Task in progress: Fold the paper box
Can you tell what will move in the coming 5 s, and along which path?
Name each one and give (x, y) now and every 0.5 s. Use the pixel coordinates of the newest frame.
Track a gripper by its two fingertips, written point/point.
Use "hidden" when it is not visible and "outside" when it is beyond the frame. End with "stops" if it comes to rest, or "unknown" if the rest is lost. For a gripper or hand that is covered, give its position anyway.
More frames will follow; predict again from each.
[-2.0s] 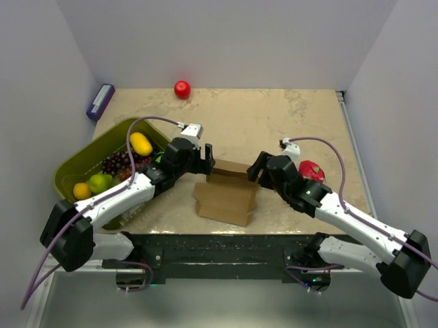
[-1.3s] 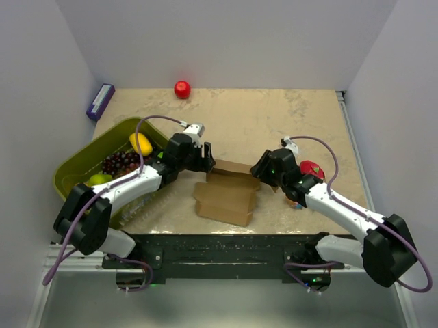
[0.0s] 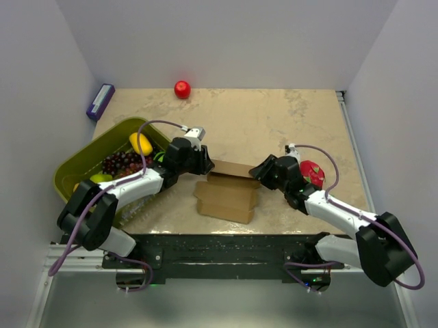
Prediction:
robot's right gripper: (250, 171)/(257, 175) (252, 170)/(256, 174) (253, 169)/(253, 170) (259, 173)/(266, 178) (253, 193)/(255, 193) (258, 199)/(259, 199) (254, 196)/(258, 197) (266, 184)/(267, 184) (257, 174)/(257, 174) (250, 170)/(250, 170) (250, 172)/(251, 173)

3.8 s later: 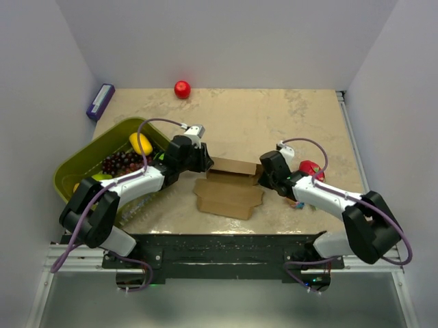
brown cardboard box: (229, 187) (228, 186) (228, 185) (228, 185) (228, 184) (231, 184) (236, 182) (239, 181) (241, 179) (246, 174) (241, 176)
robot's left gripper: (208, 162)/(213, 163) (207, 162)/(212, 162) (205, 160)/(210, 161) (206, 160)/(211, 161) (206, 160)/(211, 161) (204, 159)/(214, 161) (214, 146)/(230, 153) (242, 201)/(248, 208) (248, 200)/(250, 203) (249, 199)/(251, 200) (249, 197)/(254, 202)
robot's right gripper: (262, 178)/(262, 178) (252, 172)/(252, 172) (248, 170)/(248, 170) (258, 172)/(268, 176) (272, 175)/(286, 180) (275, 173)/(278, 173) (275, 172)/(276, 172) (275, 172)/(275, 172) (277, 172)/(277, 172) (281, 170)/(281, 170) (277, 172)/(277, 172)

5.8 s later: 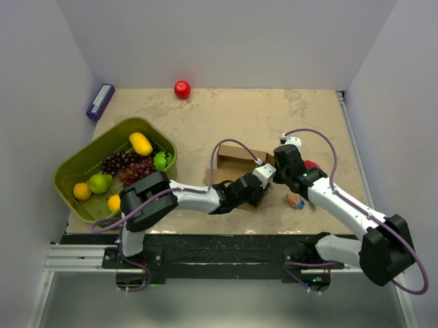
brown cardboard box: (241, 176) (243, 177) (239, 179) (236, 180) (233, 174) (229, 159) (231, 160) (236, 162) (237, 170) (236, 178) (235, 180)
robot's left gripper: (259, 189)/(264, 193) (264, 190)/(267, 193) (261, 196)/(263, 197) (260, 197)/(262, 199) (248, 196)/(259, 206) (231, 181)/(246, 194) (218, 179)/(232, 187) (235, 187)/(246, 196) (247, 198)/(258, 207) (243, 196)/(258, 206) (213, 151)/(232, 158)
robot's right gripper: (278, 174)/(278, 174) (279, 175)/(279, 175) (271, 174)/(271, 174) (267, 179)/(267, 179) (267, 179)/(267, 179) (269, 180)/(269, 180) (271, 179)/(271, 179) (268, 174)/(268, 174) (265, 178)/(265, 178) (258, 173)/(275, 175) (270, 156)/(289, 162)

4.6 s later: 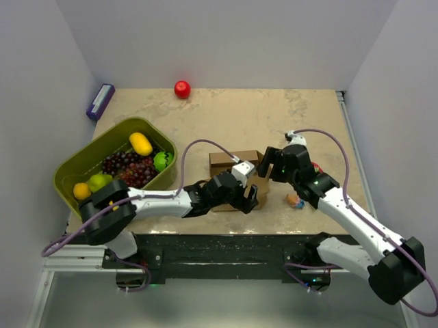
brown cardboard box: (235, 180) (235, 180) (235, 180) (235, 180) (236, 179) (236, 179) (237, 178) (238, 176) (237, 173) (233, 172) (229, 174)
robot's left gripper: (243, 190)/(258, 202) (206, 148)/(225, 153) (199, 153)/(215, 156) (206, 155)/(217, 157) (208, 156)/(217, 158) (208, 156)/(217, 158) (208, 156)/(217, 158) (209, 156)/(218, 158) (210, 154)/(220, 156) (208, 152)/(218, 154) (204, 150)/(221, 155)
robot's right gripper: (258, 167)/(277, 170) (271, 156)/(289, 162) (273, 163)/(289, 170) (267, 167)/(281, 172) (259, 165)/(272, 167) (254, 166)/(266, 167) (250, 165)/(262, 165) (246, 163)/(256, 162) (246, 161)/(255, 159) (248, 159)/(252, 158) (246, 165)/(249, 165)

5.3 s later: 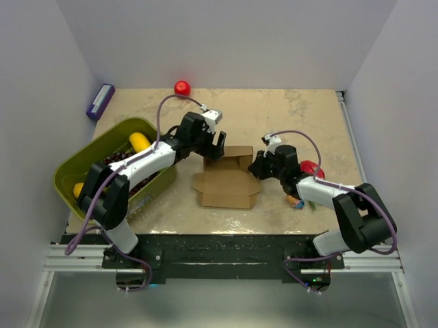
brown cardboard box: (227, 176) (230, 182) (235, 185) (241, 185) (244, 186) (243, 189) (242, 192) (242, 192) (244, 190) (242, 179) (241, 169)
robot's left gripper: (206, 146)/(223, 154) (211, 150)/(226, 166) (214, 155)/(224, 169) (216, 161)/(222, 170) (217, 162)/(222, 171) (217, 165)/(222, 174) (216, 167)/(221, 176) (219, 165)/(224, 173) (219, 164)/(225, 172) (216, 162)/(222, 169) (208, 154)/(215, 159)
robot's right gripper: (248, 168)/(250, 167) (251, 176)/(252, 176) (255, 176)/(256, 176) (254, 168)/(262, 167) (253, 166)/(265, 163) (256, 166)/(264, 164) (258, 170)/(262, 169) (263, 168)/(264, 168) (264, 167)/(265, 167) (257, 164)/(276, 165) (259, 182)/(278, 187)

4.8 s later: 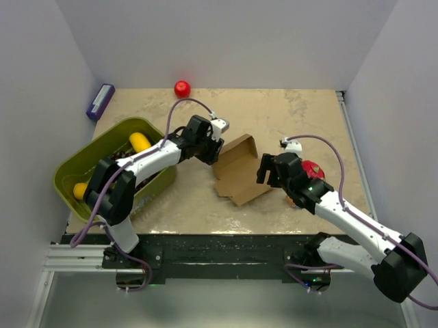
robot's left gripper: (209, 155)/(217, 160) (208, 154)/(215, 159) (206, 154)/(217, 161) (209, 135)/(223, 145) (237, 136)/(243, 140) (240, 135)/(245, 138) (243, 137)/(247, 140) (239, 134)/(253, 144) (226, 145)/(240, 160) (218, 152)/(227, 161) (213, 156)/(218, 161)
robot's right gripper: (259, 172)/(279, 174) (255, 190)/(273, 197) (248, 186)/(264, 194) (253, 185)/(268, 194) (253, 187)/(267, 195) (252, 187)/(266, 195) (252, 187)/(266, 195) (251, 189)/(266, 197) (252, 188)/(267, 197) (253, 189)/(269, 198) (253, 177)/(270, 187)

